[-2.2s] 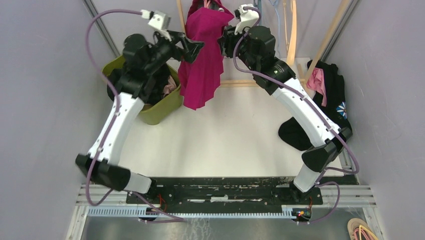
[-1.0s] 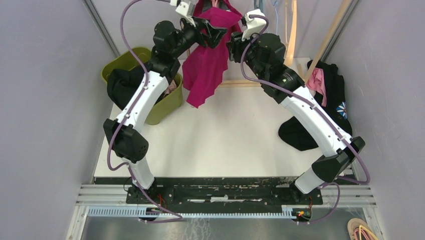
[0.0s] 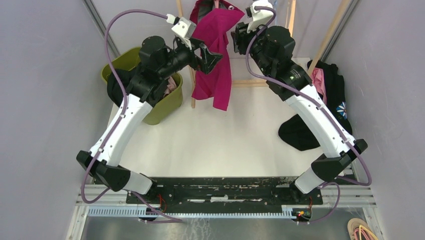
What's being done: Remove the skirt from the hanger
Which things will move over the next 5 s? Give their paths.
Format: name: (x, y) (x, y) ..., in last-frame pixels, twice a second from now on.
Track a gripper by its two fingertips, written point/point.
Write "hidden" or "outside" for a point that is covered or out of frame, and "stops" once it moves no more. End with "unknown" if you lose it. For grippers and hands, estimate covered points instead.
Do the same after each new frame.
magenta skirt: (214, 52) (216, 53) (213, 52) (222, 45) (223, 46) (229, 46) (223, 41) (223, 38) (228, 36) (236, 38) (240, 40)
grey-blue hanger: (258, 10) (260, 11) (260, 13) (263, 17) (262, 17) (260, 15) (257, 15) (260, 19) (267, 26) (271, 28) (271, 28)
light wooden hanger: (291, 24) (287, 27) (284, 27) (284, 25) (284, 24) (285, 24) (284, 26) (285, 28) (289, 30) (300, 31) (302, 29)
robot's left gripper: (205, 42)/(222, 55) (201, 65)/(217, 76) (202, 65)/(218, 76) (192, 65)/(210, 77) (191, 70)/(209, 81) (192, 73)/(209, 84) (191, 75)/(208, 86) (191, 76)/(208, 87) (192, 76)/(209, 87) (199, 78)/(215, 88) (201, 76)/(216, 84)
robot's right gripper: (232, 32)/(242, 29) (213, 29)/(223, 26) (214, 30)/(223, 28) (222, 33)/(231, 32) (229, 31)/(230, 30) (235, 31)/(236, 31) (228, 24)/(229, 23) (231, 11)/(232, 11) (232, 12)/(233, 11) (239, 9)/(240, 8) (243, 13)/(244, 13)

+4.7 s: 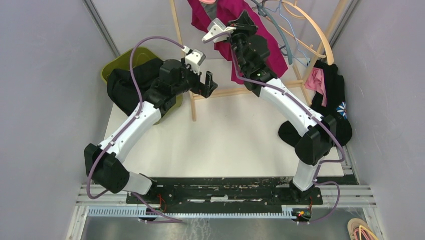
magenta skirt: (241, 38) (240, 41) (239, 44) (237, 53) (238, 71) (245, 85) (250, 92) (252, 96) (254, 101) (255, 106) (257, 112)
pink plastic hanger: (220, 9) (221, 14) (222, 19) (224, 29) (226, 50) (237, 57) (241, 60) (241, 64) (240, 69) (240, 73) (238, 77)
grey-blue hanger: (273, 28) (270, 28) (267, 28) (263, 28) (259, 27) stops
robot's left gripper: (201, 75)/(217, 85) (197, 74)/(212, 82) (196, 68)/(210, 75) (197, 69)/(210, 76) (190, 61)/(205, 71) (191, 62)/(206, 71) (199, 51)/(212, 61) (200, 54)/(213, 66) (202, 56)/(211, 78) (204, 60)/(211, 82) (209, 56)/(216, 77)
robot's right gripper: (242, 11)/(243, 10) (243, 15)/(244, 14) (247, 19)/(248, 18) (248, 38)/(249, 37) (246, 60)/(246, 59) (262, 67)/(263, 66) (262, 76)/(263, 75) (263, 75)/(264, 74) (260, 82)/(261, 80) (262, 87)/(262, 86) (261, 94)/(261, 92)

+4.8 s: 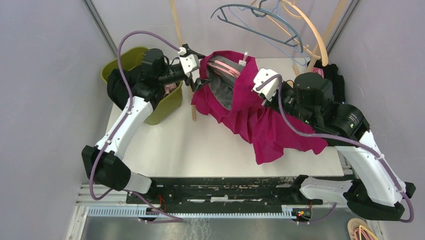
magenta skirt: (255, 109) (261, 119) (262, 124) (259, 120) (257, 117) stops
pink plastic hanger: (239, 76) (236, 81) (234, 84) (232, 81) stops
robot's left gripper: (206, 57)/(213, 78) (218, 61)/(224, 80) (216, 74)/(219, 83) (211, 76)/(215, 83) stops
robot's right gripper: (262, 92)/(263, 91) (260, 93)/(260, 92) (255, 93)/(256, 92) (253, 88)/(254, 87) (248, 82)/(251, 77) (240, 78)/(245, 70) (235, 79)/(242, 67) (237, 69)/(244, 56) (231, 63)/(239, 51) (227, 57)/(236, 46) (232, 77)/(239, 66)

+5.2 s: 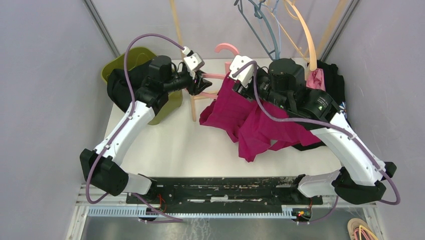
magenta skirt: (257, 117) (256, 118) (255, 119) (253, 117) (248, 113) (249, 112) (252, 112) (254, 113) (254, 113) (258, 117) (260, 124)
light wooden hanger: (297, 31) (297, 32) (296, 32) (294, 32) (294, 32) (293, 32) (292, 32) (291, 32) stops
robot's left gripper: (208, 76)/(212, 83) (206, 76)/(211, 83) (203, 75)/(208, 82) (202, 72)/(208, 81) (195, 63)/(204, 75) (196, 60)/(205, 73) (201, 57)/(209, 69) (207, 57)/(214, 69) (208, 59)/(215, 71) (210, 60)/(216, 73) (211, 63)/(216, 76)
robot's right gripper: (236, 84)/(243, 73) (239, 82)/(244, 74) (238, 85)/(239, 84) (239, 81)/(239, 80) (238, 80)/(238, 79) (236, 84)/(236, 84) (235, 83)/(237, 80) (234, 77)/(237, 72) (234, 84)/(241, 72) (239, 83)/(251, 63) (243, 96)/(248, 87)

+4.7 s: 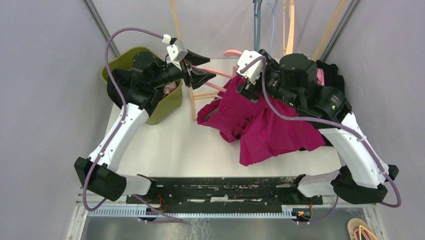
magenta skirt: (262, 120) (258, 127) (256, 125) (254, 123) (254, 120) (254, 117) (257, 115) (260, 114) (254, 119) (256, 115) (252, 113)
pink plastic hanger: (233, 79) (236, 87) (232, 80) (231, 78) (230, 75) (229, 73) (230, 75) (232, 74) (232, 79) (227, 72) (222, 70)
light wooden hanger: (289, 32) (288, 32) (288, 30) (287, 29) (285, 29) (283, 29) stops
robot's left gripper: (210, 60)/(216, 73) (213, 64)/(218, 78) (208, 61)/(214, 74) (204, 59)/(211, 72) (204, 60)/(212, 72) (204, 60)/(212, 72) (205, 60)/(213, 72) (205, 60)/(213, 72) (204, 62)/(212, 74) (200, 60)/(209, 72) (197, 56)/(208, 69)
robot's right gripper: (240, 85)/(253, 65) (244, 100)/(250, 90) (239, 94)/(246, 84) (237, 92)/(243, 82) (233, 84)/(241, 75) (232, 72)/(232, 72) (234, 81)/(241, 73) (247, 86)/(259, 73) (251, 95)/(251, 94) (249, 85)/(250, 84) (244, 86)/(245, 85)

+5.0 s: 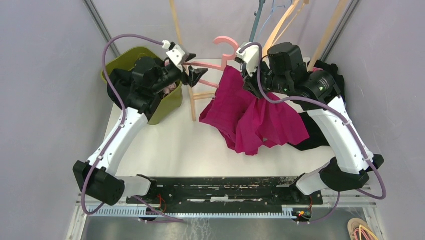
magenta skirt: (252, 113) (246, 110) (243, 112) (242, 111) (246, 109) (246, 108) (247, 108) (246, 108) (246, 107) (244, 103) (245, 99)
pink plastic hanger: (222, 70) (218, 65) (214, 69) (218, 65) (220, 62) (219, 60) (220, 59) (222, 59) (223, 56) (223, 50) (224, 42)
robot's left gripper: (197, 56)/(208, 69) (207, 45)/(216, 60) (201, 67)/(208, 86) (202, 47)/(211, 68) (199, 63)/(207, 84) (205, 82)/(210, 101) (211, 84)/(215, 100) (217, 71)/(221, 85) (227, 71)/(226, 81) (234, 70)/(232, 80) (241, 61)/(240, 63)
robot's right gripper: (244, 86)/(245, 84) (242, 81)/(243, 79) (239, 85)/(240, 84) (238, 85)/(239, 84) (240, 82)/(241, 81) (240, 81)/(241, 80) (241, 81)/(242, 80) (243, 81)/(244, 80) (244, 80)/(245, 79) (241, 78)/(242, 76) (239, 72)/(240, 71)

